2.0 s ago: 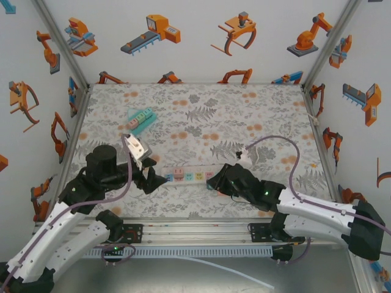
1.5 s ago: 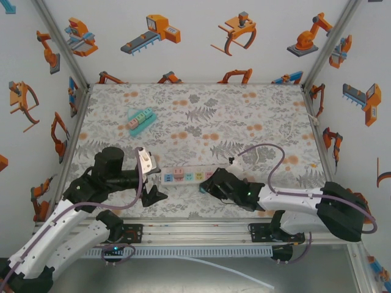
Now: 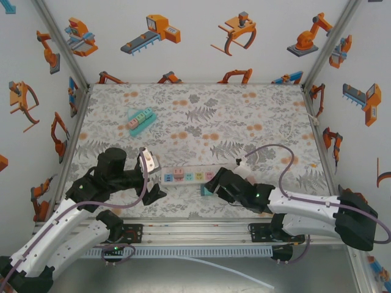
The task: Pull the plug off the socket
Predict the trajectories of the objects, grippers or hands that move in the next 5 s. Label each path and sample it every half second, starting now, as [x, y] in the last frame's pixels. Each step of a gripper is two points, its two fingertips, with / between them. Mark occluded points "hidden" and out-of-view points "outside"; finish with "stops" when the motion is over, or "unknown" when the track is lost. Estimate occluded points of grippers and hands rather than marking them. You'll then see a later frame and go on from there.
pink cube plug: [178, 173] [178, 173] [178, 173] [178, 173] hidden hidden hidden hidden hidden [183, 165] [193, 170]
robot's left gripper: [161, 166]/[169, 189] [155, 156]/[170, 173] [133, 157]/[154, 156] [140, 162]/[158, 156] [142, 166]/[159, 161] [150, 168]/[161, 165] [157, 171]/[167, 169] [160, 169]/[169, 168] [160, 168]/[168, 167] [155, 162]/[164, 161] [154, 148]/[164, 155]
robot's right gripper: [213, 176]/[223, 182] [209, 155]/[229, 152] [187, 171]/[195, 148] [173, 174]/[174, 154] [170, 178]/[170, 167] [170, 176]/[170, 170] [170, 176]/[170, 169] [171, 174]/[171, 167] [168, 167]/[168, 160] [176, 160]/[178, 153] [192, 159]/[197, 157]

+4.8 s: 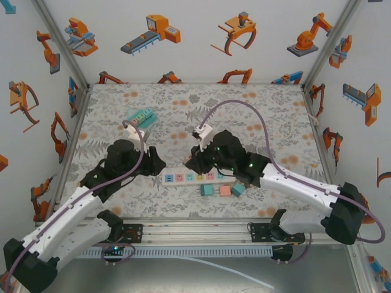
pink cube plug: [189, 162] [199, 181] [195, 186] [192, 190] [190, 193] stops
teal triangular socket: [141, 121] [141, 121] [141, 121] [141, 121] [141, 121] [141, 121] [141, 121] [141, 121] [145, 120] [166, 130] [193, 147]
teal cube plug: [148, 113] [148, 113] [148, 113] [148, 113] [148, 113] [148, 113] [148, 113] [148, 113] [153, 114] [175, 125] [203, 143]
green cube plug: [141, 118] [141, 118] [141, 118] [141, 118] [141, 118] [141, 118] [141, 118] [141, 118] [145, 118] [166, 128] [194, 146]
pink cube plug: [133, 124] [133, 124] [133, 124] [133, 124] [133, 124] hidden hidden [133, 124] [137, 123] [157, 132] [185, 148]
robot's left gripper: [155, 152]/[164, 154] [156, 156]/[165, 171] [155, 165]/[162, 190] [157, 169]/[163, 194] [158, 170]/[165, 194] [156, 158]/[169, 179] [118, 115]/[136, 108] [116, 103]/[125, 97] [131, 108]/[136, 105] [164, 113]/[169, 113] [188, 133]/[194, 135]
robot's right gripper: [184, 154]/[189, 150] [198, 169]/[204, 169] [191, 181]/[196, 182] [185, 181]/[191, 183] [188, 180]/[198, 182] [198, 170]/[211, 172] [211, 142]/[229, 145] [215, 146]/[232, 150] [213, 147]/[230, 150] [213, 145]/[230, 149] [220, 142]/[239, 142]

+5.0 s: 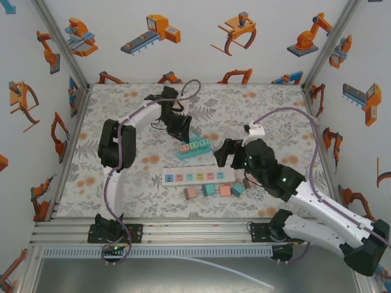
robot's left gripper: [188, 133]/[193, 134] [176, 117]/[185, 119] [173, 119]/[182, 119] [177, 125]/[186, 124] [186, 134]/[193, 132] [189, 133]/[197, 133] [191, 134]/[199, 135] [193, 134]/[200, 136] [194, 133]/[201, 136] stops
robot's right gripper: [220, 142]/[239, 142] [208, 145]/[216, 127] [200, 152]/[196, 137] [198, 153]/[195, 146] [197, 152]/[194, 146] [197, 152]/[195, 146] [197, 151]/[196, 145] [198, 151]/[196, 145] [198, 151]/[197, 145] stops

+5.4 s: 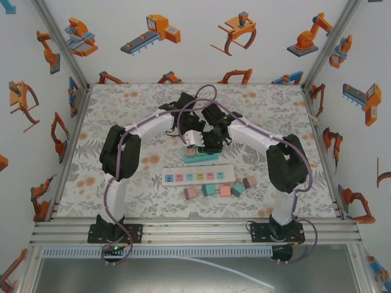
teal cube plug: hidden hidden [209, 142] [224, 151] [237, 182] [234, 200] [227, 203] stops
robot's left gripper: [198, 135]/[205, 138] [199, 136]/[206, 140] [199, 136]/[206, 139] [189, 124]/[198, 128] [185, 137]/[192, 148] [181, 177]/[182, 200] [182, 178]/[185, 202] [181, 176]/[185, 200] [180, 173]/[185, 198] [172, 146]/[186, 166] [168, 105]/[187, 109]
robot's right gripper: [201, 153]/[200, 146] [200, 150]/[200, 143] [198, 140]/[199, 133] [220, 136]/[226, 133] [240, 170]/[245, 172] [233, 187]/[238, 191] [224, 191]/[229, 195] [225, 190]/[233, 196] [230, 190]/[239, 196] [232, 154]/[246, 152] [206, 148]/[215, 129]

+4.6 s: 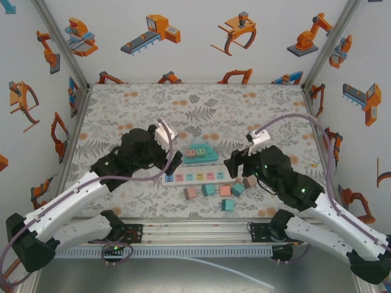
robot's left gripper: [169, 136]/[186, 154] [171, 106]/[189, 109] [173, 120]/[186, 118] [179, 126]/[190, 123] [187, 139]/[196, 137] [191, 141]/[199, 139] [195, 141]/[202, 140] stops
robot's right gripper: [227, 150]/[243, 145] [204, 147]/[210, 128] [195, 157]/[194, 144] [192, 156]/[191, 149] [192, 156]/[191, 149] [192, 156]/[191, 150] [194, 157]/[193, 151] [194, 156]/[194, 149] [194, 155]/[194, 149] [194, 155]/[194, 149] [192, 147]/[192, 140]

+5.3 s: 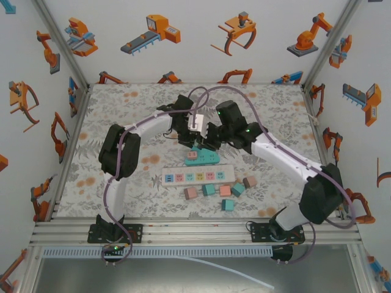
green cube plug: [199, 144] [202, 163] [205, 182] [209, 196] [209, 201] stops
robot's left gripper: [196, 139]/[204, 140] [189, 138]/[198, 139] [194, 124]/[201, 131] [191, 148]/[187, 168] [192, 154]/[185, 175] [192, 155]/[185, 176] [192, 155]/[185, 176] [192, 155]/[185, 176] [195, 147]/[190, 168] [192, 128]/[201, 139] [177, 126]/[189, 123]
robot's right gripper: [192, 142]/[194, 134] [200, 141]/[205, 137] [205, 168]/[210, 168] [211, 184]/[216, 186] [210, 189]/[215, 191] [207, 190]/[212, 192] [209, 190]/[217, 194] [211, 183]/[219, 186] [222, 162]/[238, 163] [198, 160]/[209, 145] [190, 160]/[192, 144]

